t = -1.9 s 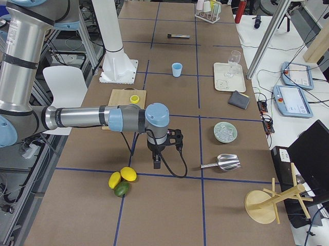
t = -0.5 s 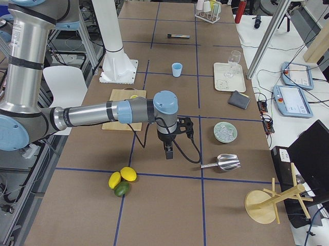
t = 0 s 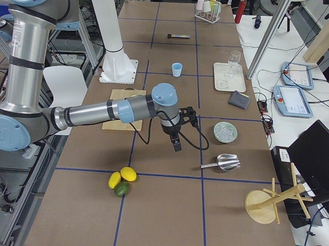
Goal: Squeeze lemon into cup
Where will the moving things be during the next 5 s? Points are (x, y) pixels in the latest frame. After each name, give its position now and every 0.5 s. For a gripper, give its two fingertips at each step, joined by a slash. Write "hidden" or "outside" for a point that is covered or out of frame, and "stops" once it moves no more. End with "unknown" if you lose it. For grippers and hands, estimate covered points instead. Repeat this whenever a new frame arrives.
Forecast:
robot's right gripper: (172, 134)/(178, 150) (170, 121)/(176, 135) (160, 97)/(163, 109) (149, 89)/(149, 99) (141, 90)/(141, 100) (138, 91)/(137, 100) (136, 93)/(136, 102) (136, 95)/(136, 104) (136, 95)/(135, 104) stops

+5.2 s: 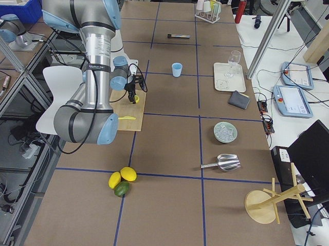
yellow lemon slice: (135, 99) (136, 98) (137, 95) (139, 92) (141, 88) (147, 80) (153, 72) (163, 66) (173, 60) (178, 58) (178, 59)
robot's right gripper: (135, 97)/(134, 104) (135, 97)/(135, 103) (135, 94)/(135, 100) (137, 91)/(137, 96) (140, 89)/(140, 93) (143, 82)/(143, 86) (154, 70)/(153, 74) (169, 62)/(168, 65) (176, 59)/(176, 62) stops

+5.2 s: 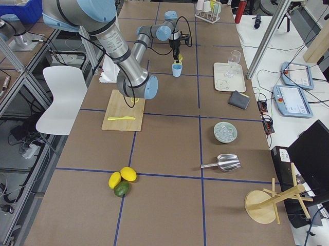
robot's left gripper: outside outside outside outside outside outside outside (193, 8)/(190, 12) (189, 21)/(188, 25) (186, 29)/(185, 33) (187, 34)/(185, 38)
robot's right gripper: (178, 61)/(177, 63) (177, 59)/(176, 65) (177, 57)/(176, 64) (185, 62)/(186, 69) (200, 74)/(204, 83) (203, 105)/(209, 116) (189, 140)/(193, 156) (179, 151)/(182, 168) stops

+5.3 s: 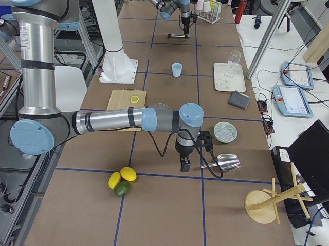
steel muddler with black tip: (179, 36) (179, 36) (179, 36) (179, 35) (185, 32) (192, 30) (193, 32) (188, 37) (184, 45) (182, 50) (180, 55)
robot's left gripper: (186, 35)/(185, 38) (185, 36)/(184, 39) (185, 38)/(184, 40) (185, 37)/(185, 39) (196, 33)/(194, 35) (203, 28)/(201, 29) (199, 26)/(196, 26) (192, 28)/(189, 28) (187, 38)/(183, 39) (184, 44)/(180, 45) (184, 48)/(180, 49)
robot's right gripper: (180, 153)/(183, 170) (180, 153)/(183, 170) (180, 153)/(183, 170) (180, 153)/(183, 170) (179, 153)/(182, 171) (179, 154)/(181, 172) (176, 156)/(178, 174) (175, 157)/(176, 175) stops

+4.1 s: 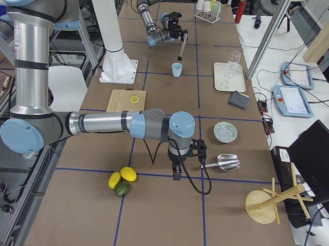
steel muddler with black tip: (183, 47) (181, 51) (180, 56) (179, 59) (180, 54) (182, 49) (185, 43) (188, 37) (185, 35) (182, 33) (179, 32)
robot's left gripper: (186, 40)/(182, 41) (184, 44)/(180, 45) (183, 49)/(180, 50) (181, 54)/(178, 55) (182, 48)/(179, 49) (188, 39)/(184, 40) (191, 43)/(188, 44) (196, 38)/(194, 40) (192, 32)/(191, 33) (186, 32)/(186, 34) (186, 34)/(185, 36)

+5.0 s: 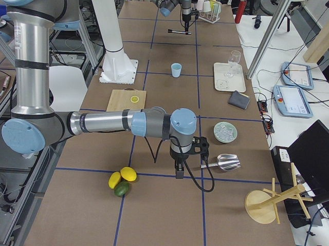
robot's left gripper: (186, 34)/(185, 36) (186, 35)/(186, 37) (186, 35)/(186, 37) (185, 37)/(185, 39) (184, 40)/(184, 42) (185, 36)/(184, 42) (193, 23)/(191, 28) outside/(194, 1) outside outside outside

